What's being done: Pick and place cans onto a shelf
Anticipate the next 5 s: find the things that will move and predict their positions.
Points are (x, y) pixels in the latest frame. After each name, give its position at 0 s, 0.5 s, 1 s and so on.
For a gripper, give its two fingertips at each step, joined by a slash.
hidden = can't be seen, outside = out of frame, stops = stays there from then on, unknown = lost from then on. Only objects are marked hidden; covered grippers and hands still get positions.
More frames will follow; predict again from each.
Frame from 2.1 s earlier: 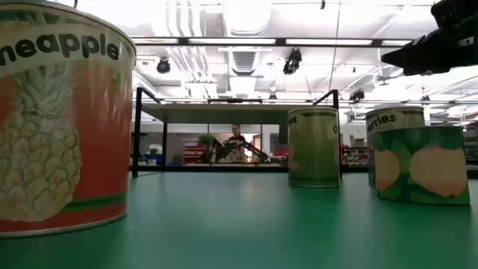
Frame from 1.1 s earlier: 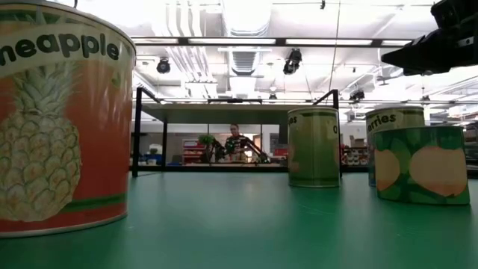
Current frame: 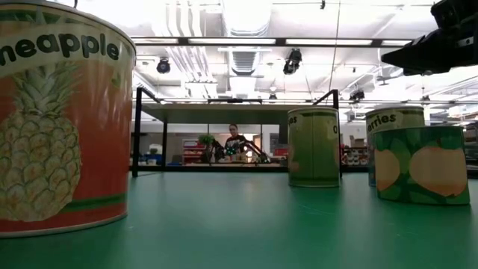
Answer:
robot's left gripper: (134, 64)/(134, 64) (134, 64)/(134, 64) (134, 64)/(134, 64) (134, 64)/(134, 64) (134, 64)/(134, 64) (134, 64)/(134, 64) (126, 6)/(126, 6) (125, 1)/(125, 1) (153, 29)/(153, 29) (62, 87)/(62, 87) (54, 97)/(64, 92)
robot's right gripper: (381, 72)/(381, 72) (381, 72)/(381, 72) (381, 72)/(381, 72) (381, 72)/(381, 72) (381, 72)/(381, 72) (381, 72)/(381, 72) (381, 72)/(381, 72) (377, 41)/(376, 41) (378, 13)/(378, 13) outside outside

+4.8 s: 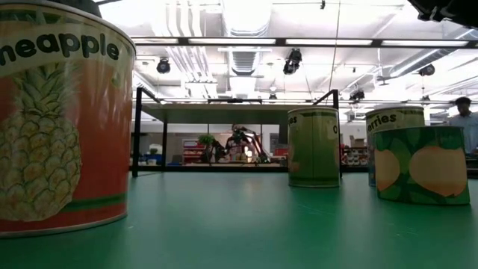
blue cherries can: hidden hidden hidden hidden (152, 48) (176, 46) (190, 63) (191, 80) (194, 84) stops
robot's left gripper: (60, 94)/(61, 94) (47, 109)/(73, 103) (41, 114)/(68, 114) (43, 119)/(63, 123) (104, 55)/(122, 48) (176, 19)/(191, 13) (183, 55)/(195, 55) (185, 65)/(199, 63) (187, 72)/(201, 70) (187, 72)/(202, 70) (191, 58)/(203, 54)
robot's right gripper: outside outside (379, 4)/(379, 4) (377, 9)/(377, 9) (377, 9)/(377, 9) (375, 14)/(375, 14) stops

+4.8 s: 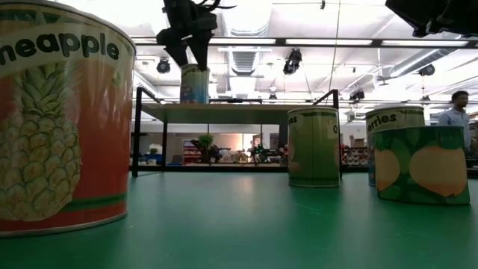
robot's left gripper: (187, 70)/(202, 68) (202, 45)/(205, 39) (200, 60)/(200, 60) (204, 71)/(204, 71) (192, 75)/(192, 75) (194, 72)/(194, 72) (191, 75)/(191, 75) (190, 77)/(190, 77) (192, 70)/(192, 70) (196, 71)/(196, 71) (201, 76)/(201, 76)

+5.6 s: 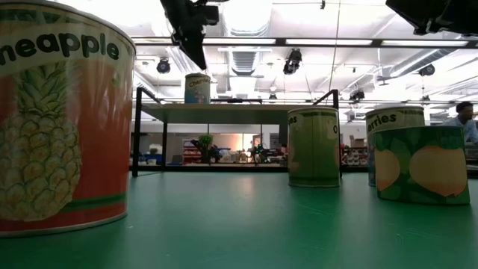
green oranges can: (314, 147) (314, 147) (314, 147) (314, 147) (314, 147) (314, 147) (314, 147) (314, 147) (314, 147) (307, 147) (296, 147)
robot's left gripper: (204, 67)/(204, 67) (201, 78)/(201, 78) (195, 79)/(195, 79) (194, 79)/(194, 79) (221, 27)/(221, 27) outside outside outside stops
robot's right gripper: (375, 13)/(375, 13) (375, 13)/(375, 13) (376, 11)/(376, 11) (377, 9)/(376, 9) (375, 5)/(375, 5) outside (347, 54)/(347, 54) (329, 81)/(328, 83) (336, 103)/(328, 103) (332, 139)/(322, 133) (302, 125)/(300, 126)

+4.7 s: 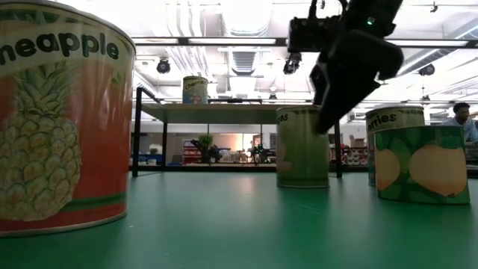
green oranges can: (302, 147) (291, 147) (279, 146) (274, 146) (274, 146) (273, 146) (272, 146) (273, 146) (261, 107) (249, 74) (242, 60)
robot's left gripper: outside outside outside outside (214, 29)/(214, 29) (244, 88)/(244, 88) (242, 111)/(242, 111) (242, 112)/(242, 112) (202, 19)/(202, 19) (163, 13)/(163, 13) outside
robot's right gripper: (314, 132)/(308, 129) (296, 122)/(296, 124) (297, 123)/(295, 124) (314, 129)/(305, 127) (309, 132)/(295, 127) (297, 138)/(282, 137) (270, 118)/(261, 124) (262, 119)/(256, 126) (255, 83)/(256, 96) (217, 3)/(234, 22) (226, 16)/(246, 30)

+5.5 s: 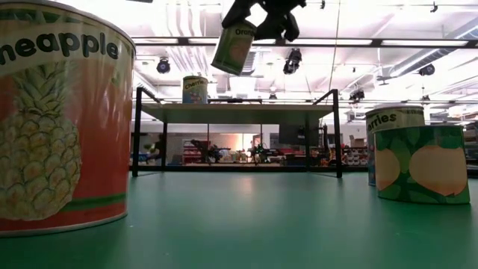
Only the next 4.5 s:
green oranges can: (234, 47) (235, 64) (235, 83) (236, 84) (236, 84) (219, 81) (213, 80) (211, 80) (208, 79) (203, 80)
robot's left gripper: outside (142, 8)/(142, 8) (143, 8)/(143, 8) (143, 8)/(143, 8) (153, 1)/(153, 1) (153, 1)/(153, 1) (157, 2)/(157, 2) (200, 58)/(200, 58) (199, 71)/(199, 71) (191, 69)/(191, 69)
robot's right gripper: (225, 27)/(244, 41) (225, 52)/(243, 62) (222, 69)/(243, 76) (226, 54)/(247, 63) (252, 67)/(265, 67) (238, 78)/(241, 80) (225, 69)/(226, 70) (239, 80)/(240, 81) (225, 84)/(226, 85) (220, 77)/(221, 78)

